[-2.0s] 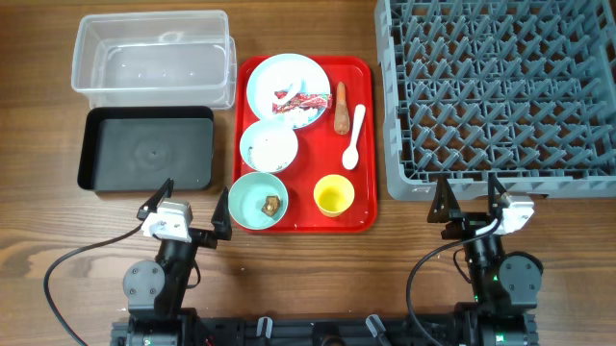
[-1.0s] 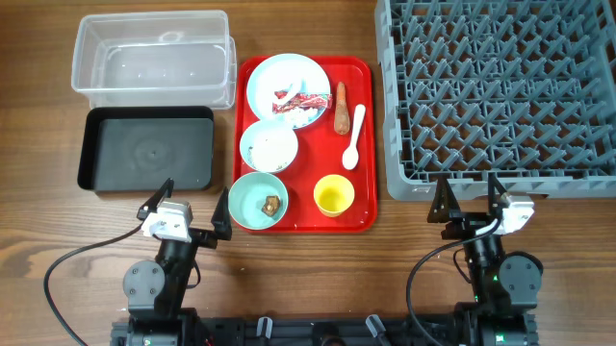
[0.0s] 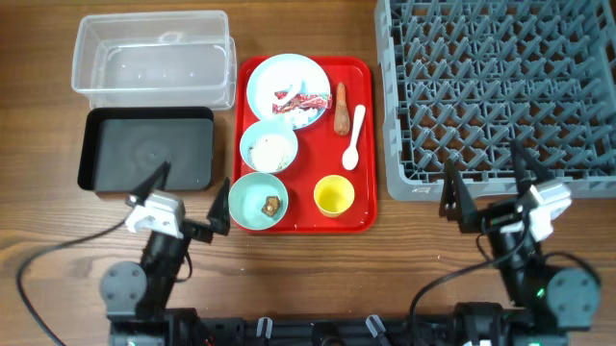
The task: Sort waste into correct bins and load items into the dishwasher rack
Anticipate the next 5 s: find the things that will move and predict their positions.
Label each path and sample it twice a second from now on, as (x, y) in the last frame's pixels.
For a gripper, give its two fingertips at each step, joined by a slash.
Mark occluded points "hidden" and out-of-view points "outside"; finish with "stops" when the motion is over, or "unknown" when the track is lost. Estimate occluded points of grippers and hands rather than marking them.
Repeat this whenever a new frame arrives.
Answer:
red candy wrapper: (302, 101) (302, 101) (281, 70) (261, 38) (230, 32) (185, 63) (177, 68) stops
crumpled white tissue: (298, 116) (298, 116) (285, 89) (271, 61) (248, 50) (210, 66) (202, 68) (202, 67) (202, 67) hidden hidden
curled white paper scrap: (286, 88) (286, 88) hidden hidden hidden (173, 84) (173, 84) (173, 84) (173, 84) hidden hidden
yellow cup: (334, 195) (334, 195) (334, 195) (334, 195) (334, 195) (334, 195) (334, 195) (335, 187) (336, 168) (334, 145) (331, 122)
robot's left gripper: (169, 161)/(224, 177) (261, 32)/(299, 53) (282, 92)/(312, 114) (295, 100)/(296, 100) (204, 16)/(204, 16) (167, 48)/(211, 42) (272, 126)/(317, 145) (306, 188)/(338, 196) (322, 173)/(322, 173) (322, 115)/(322, 115) (323, 111)/(323, 111)
robot's right gripper: (449, 158)/(511, 138) (426, 109)/(477, 94) (416, 115)/(462, 106) (416, 115)/(462, 106) (416, 116)/(462, 108) (415, 119)/(461, 111) (415, 120)/(460, 112) (414, 125)/(459, 119) (412, 120)/(456, 114) (354, 122)/(361, 101) (336, 122)/(340, 100)

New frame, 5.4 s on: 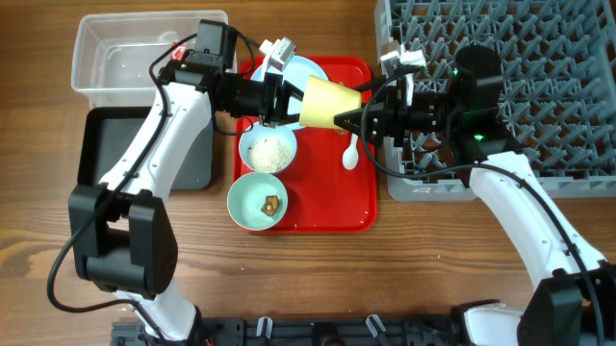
yellow cup: (329, 104) (381, 105) (473, 138) (459, 158) (453, 165) stops
green bowl: (258, 201) (258, 201) (258, 201) (258, 201) (258, 201) (258, 201) (258, 201) (241, 185) (219, 165) (190, 136) (166, 117)
robot's left gripper: (325, 112)/(325, 112) (317, 109)/(318, 108) (275, 120)/(280, 119) (265, 123)/(281, 122) (243, 138)/(266, 136) (285, 196)/(303, 197) (284, 198)/(295, 200) (289, 197)/(290, 197) (258, 156)/(258, 156) (168, 117)/(168, 117) (144, 109)/(144, 109)
robot's right gripper: (335, 120)/(338, 100) (386, 102)/(395, 98) (468, 134)/(500, 143) (444, 147)/(483, 156) (361, 92)/(396, 90) (360, 95)/(396, 95) (361, 96)/(397, 96) (361, 97)/(397, 96) (361, 98)/(398, 96) (362, 98)/(400, 96) (362, 102)/(411, 98)

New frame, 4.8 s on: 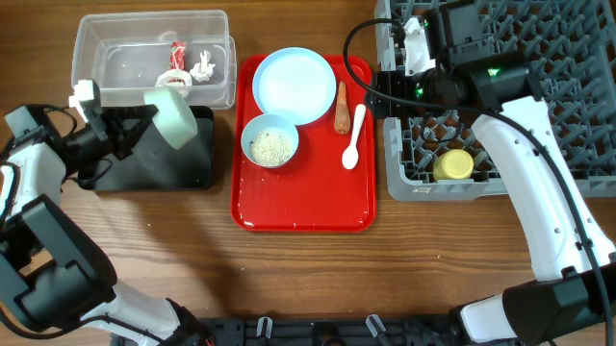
green bowl: (171, 117) (159, 116) (209, 116) (282, 135) (330, 169) (333, 181) stops
light blue bowl: (269, 140) (269, 140) (269, 140) (269, 140) (269, 140) (269, 140) (269, 140) (269, 142) (236, 139) (190, 126) (189, 120)
white rice: (271, 147) (271, 147) (271, 147) (271, 147) (271, 147) (271, 147) (271, 147) (271, 148) (235, 145) (184, 134) hidden
robot's left gripper: (156, 110)/(156, 110) (140, 109)/(140, 109) (139, 109)/(139, 109) (300, 153)/(300, 153) (348, 195)/(349, 196) (312, 135)/(355, 156) (285, 135)/(310, 139) (299, 144)/(299, 144) (283, 128)/(283, 128) (185, 110)/(185, 110) (185, 112)/(185, 112)
robot's right gripper: (366, 99)/(404, 97) (362, 102)/(411, 98) (363, 103)/(412, 99) (374, 84)/(423, 83) (406, 76)/(454, 83) stops

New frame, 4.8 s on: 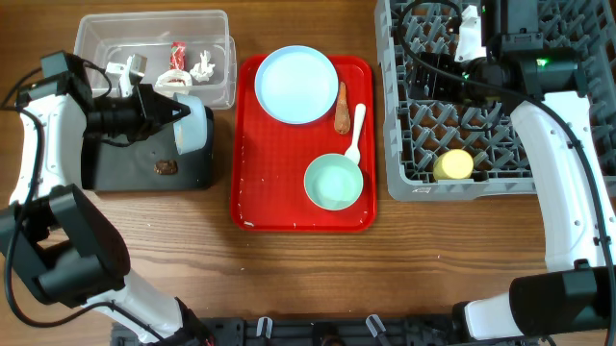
light blue bowl: (191, 123) (186, 116) (181, 110) (179, 105) (180, 105) (233, 141) (266, 164) (268, 167) stops
robot's left gripper: (188, 110)/(188, 110) (188, 111)/(188, 111) (169, 96)/(169, 96) (162, 93)/(162, 93) (161, 91)/(161, 91) (272, 139)/(272, 139) (282, 164)/(294, 169) (285, 112)/(321, 132) (297, 107)/(324, 127) (305, 115)/(327, 130) (331, 105)/(357, 100)

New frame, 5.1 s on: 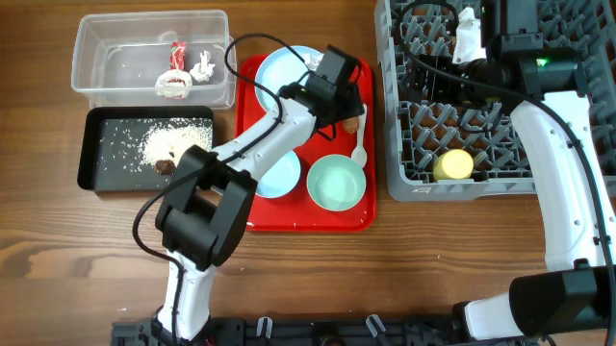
carrot: (347, 109) (347, 109) (347, 109) (267, 126) (186, 143) (154, 151) stops
robot's left gripper: (335, 107)/(360, 101) (341, 116)/(359, 111) (348, 115)/(354, 113) (311, 88)/(319, 86) (143, 141)/(148, 134) (142, 159)/(157, 132) (123, 146)/(152, 107) stops
robot's right gripper: (402, 84)/(449, 90) (399, 85)/(447, 91) (399, 85)/(447, 91) (399, 85)/(447, 91) (399, 86)/(447, 91) (371, 90)/(418, 89) (331, 158)/(356, 146) (346, 167)/(350, 165) (394, 33)/(394, 33) outside outside

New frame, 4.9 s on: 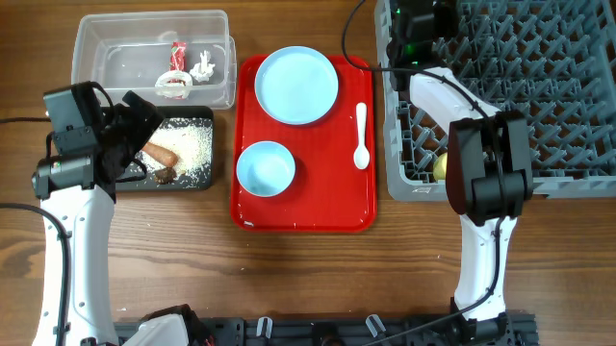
light blue bowl: (266, 168) (266, 168) (266, 168) (266, 168) (266, 168) (270, 172) (378, 69) (450, 52) (439, 65) (423, 93) (415, 99)
robot's right gripper: outside (445, 4)/(446, 3) (391, 20)/(425, 7) (326, 47)/(373, 38) (280, 176)/(307, 179) (297, 180)/(297, 180) (430, 78)/(430, 78) (462, 41)/(463, 41) (445, 52)/(445, 52) (395, 79)/(404, 57) (293, 81)/(339, 51)

